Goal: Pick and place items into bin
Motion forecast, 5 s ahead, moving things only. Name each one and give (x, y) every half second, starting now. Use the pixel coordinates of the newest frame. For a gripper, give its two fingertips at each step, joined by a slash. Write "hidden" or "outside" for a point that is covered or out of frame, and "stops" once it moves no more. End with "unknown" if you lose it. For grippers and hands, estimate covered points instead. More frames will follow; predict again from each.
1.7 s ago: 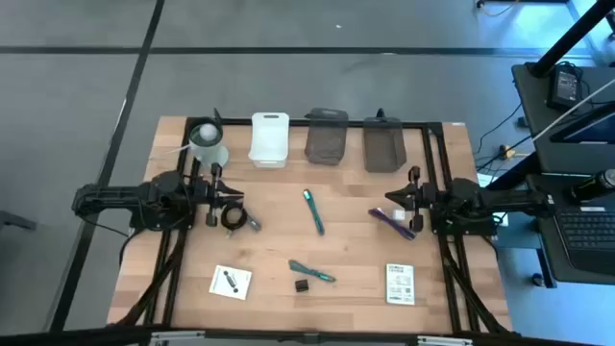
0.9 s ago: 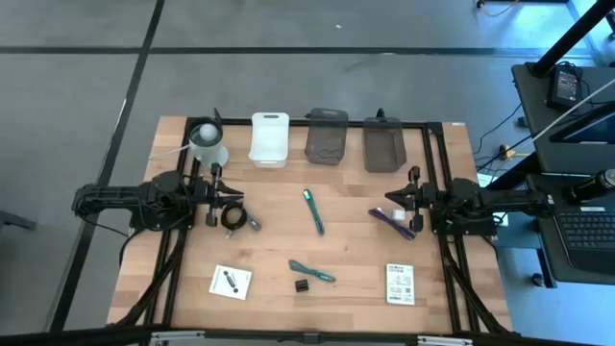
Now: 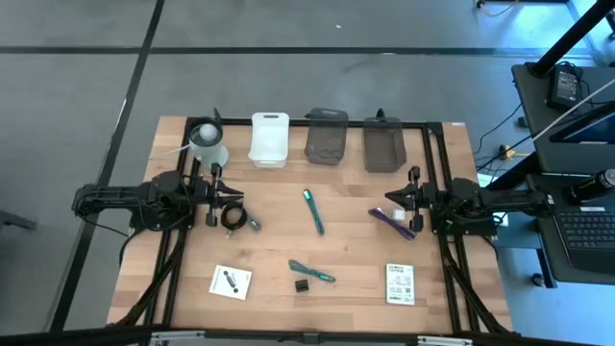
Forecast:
robot's left gripper: (244, 195)/(244, 197) (244, 195)/(244, 197) (244, 195)/(244, 197) (244, 195)/(244, 197) (239, 174)/(239, 176) (252, 171)/(252, 171) (260, 198)/(260, 198) (249, 207)/(250, 209) (239, 215)/(244, 221) (236, 222)/(240, 228) (237, 230)/(237, 231)

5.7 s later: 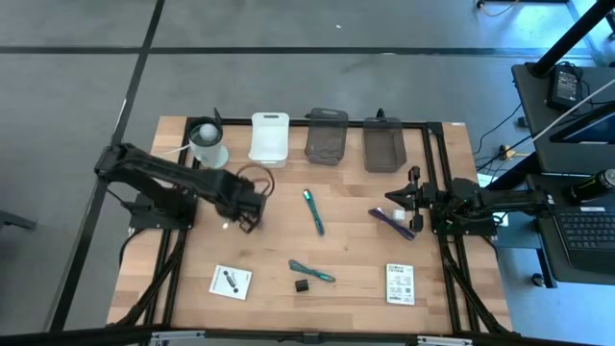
coiled black cable: (230, 207) (261, 154) (268, 138) (272, 142) (274, 146) stops
robot's left gripper: (237, 210)/(237, 210) (268, 158)/(268, 159) (273, 146)/(273, 146) (275, 145)/(276, 146) (273, 143)/(277, 147) (268, 124)/(274, 129) (273, 134)/(278, 139) (284, 164)/(289, 169) (296, 180)/(300, 185) (308, 192)/(312, 197) (309, 188)/(311, 193)
robot's right gripper: (385, 196)/(385, 195) (385, 196)/(385, 195) (385, 196)/(385, 195) (385, 196)/(385, 195) (385, 196)/(385, 195) (385, 196)/(385, 195) (385, 196)/(385, 195) (385, 196)/(385, 195) (387, 194)/(387, 193) (389, 186)/(388, 185) (372, 188)/(373, 187)

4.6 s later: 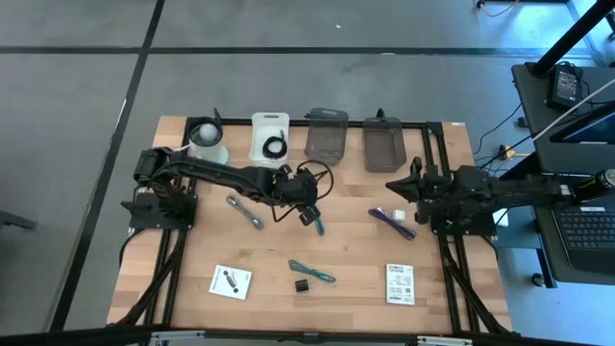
robot's left gripper: (308, 191)/(312, 196) (309, 188)/(311, 194) (318, 191)/(320, 196) (337, 205)/(339, 211) (336, 224)/(339, 230) (344, 233)/(346, 238) (344, 237)/(347, 242) (347, 241)/(350, 246) (364, 253)/(367, 258) (366, 254)/(368, 259) (353, 257)/(356, 262)
robot's right gripper: (385, 186)/(385, 186) (375, 190)/(375, 190) (388, 221)/(388, 221) (404, 248)/(405, 248) (404, 248)/(404, 247) (400, 255)/(400, 255) (405, 265)/(405, 265) (420, 272)/(420, 271) (417, 272)/(418, 272) (403, 279)/(404, 279) (388, 274)/(389, 273)

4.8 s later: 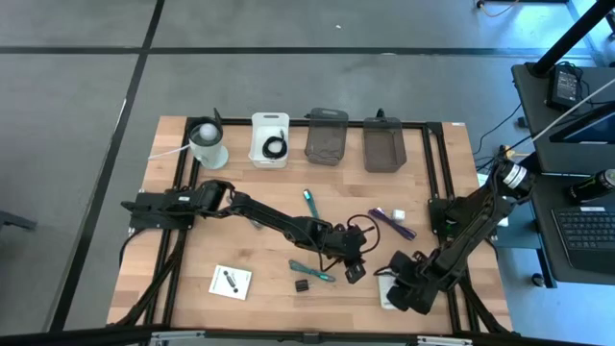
white box with printed text: (393, 289) (389, 284) (384, 280) (380, 275) (380, 275) (380, 275) (371, 269) (365, 263) stops
robot's left gripper: (362, 257)/(364, 262) (353, 254)/(356, 259) (349, 248)/(351, 253) (347, 242)/(350, 248) (355, 245)/(359, 249) (363, 250)/(367, 254) (363, 251)/(366, 255) (356, 252)/(360, 256) (345, 246)/(349, 250) (341, 256)/(346, 258) (347, 255)/(352, 256)
robot's right gripper: (394, 281)/(394, 280) (380, 269)/(380, 268) (371, 263)/(371, 263) (384, 261)/(384, 261) (407, 257)/(408, 257) (392, 278)/(394, 277) (377, 271)/(378, 271) (373, 265)/(373, 264) (383, 263)/(383, 262) stops

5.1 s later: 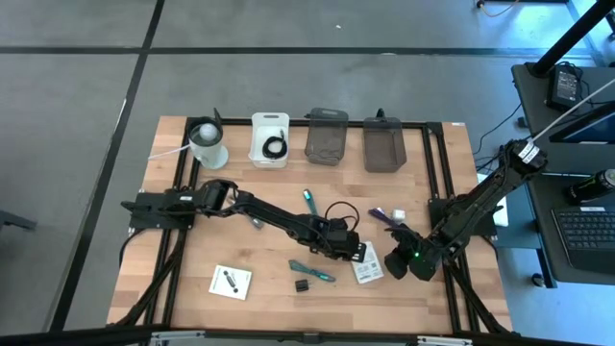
robot's right gripper: (385, 259)/(385, 259) (383, 261)/(386, 259) (381, 262)/(386, 258) (379, 264)/(384, 260) (380, 264)/(385, 260) (380, 263)/(385, 259) (381, 263)/(386, 259) (380, 263)/(385, 260) (375, 267)/(380, 263) stops

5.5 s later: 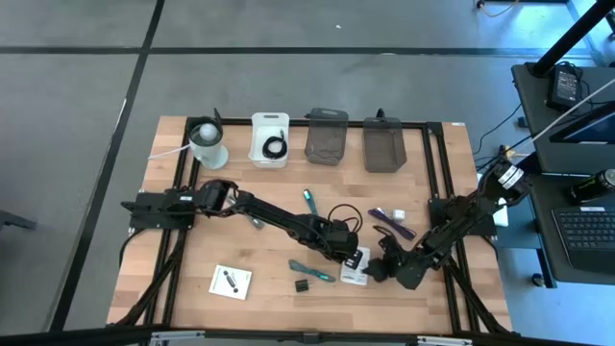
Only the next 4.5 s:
white box with printed text: (356, 265) (356, 262) (357, 264) (355, 241) (353, 218) (352, 194) (375, 153) (386, 131) (380, 139) (377, 146)
robot's left gripper: (340, 258)/(341, 258) (342, 259)/(343, 259) (343, 259)/(343, 259) (341, 257)/(345, 259) (323, 217)/(326, 222) (291, 190)/(291, 191) (282, 193)/(282, 193) (279, 176)/(279, 176) (280, 174)/(280, 174) (279, 170)/(279, 170)
robot's right gripper: (361, 269)/(366, 268) (354, 259)/(358, 257) (357, 263)/(359, 262) (360, 265)/(361, 264) (364, 248)/(365, 247) (353, 190)/(354, 189) (376, 140)/(378, 140) (384, 124)/(386, 123) (377, 134)/(379, 134) (376, 138)/(381, 137)

